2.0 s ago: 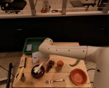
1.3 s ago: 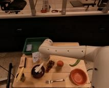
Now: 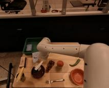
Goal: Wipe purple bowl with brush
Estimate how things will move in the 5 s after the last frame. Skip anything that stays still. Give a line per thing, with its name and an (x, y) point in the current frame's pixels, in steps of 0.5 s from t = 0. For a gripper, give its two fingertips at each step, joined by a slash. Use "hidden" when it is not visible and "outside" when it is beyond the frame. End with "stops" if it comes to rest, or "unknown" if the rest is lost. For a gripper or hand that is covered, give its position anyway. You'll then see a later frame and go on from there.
white dish brush: (39, 66) (37, 69) (41, 71) (43, 67) (38, 66) (40, 68) (42, 71) (40, 69) (37, 69) (39, 70) (40, 68)
robot's right gripper: (43, 62)/(43, 62) (41, 65)/(40, 65) (45, 67)/(45, 67) (47, 64)/(47, 63) (42, 62)/(42, 62) (41, 66)/(40, 66) (46, 67)/(46, 66) (45, 63)/(44, 62) (40, 64)/(40, 64) (44, 67)/(43, 66) (45, 64)/(45, 64)

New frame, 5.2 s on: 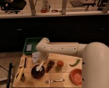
white dish brush: (40, 66) (36, 67) (38, 70) (39, 68) (38, 67) (39, 69) (41, 69) (41, 67) (40, 68) (41, 69) (41, 68)
dark purple bowl: (38, 72) (38, 72) (38, 72) (38, 71) (38, 71) (39, 71) (40, 71) stops
robot's right gripper: (44, 62)/(43, 62) (40, 63)/(40, 63) (42, 67)/(42, 66) (44, 64)/(44, 64) (42, 63)/(41, 63) (41, 67)/(40, 67) (46, 65)/(46, 65) (46, 63)/(45, 63) (43, 65)/(42, 65) (47, 65)/(47, 65) (46, 63)/(45, 62)

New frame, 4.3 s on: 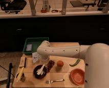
white dish brush: (41, 70) (41, 68) (41, 67) stops
robot's right gripper: (45, 66)/(44, 66) (48, 63)/(47, 63) (45, 63)/(45, 62) stops

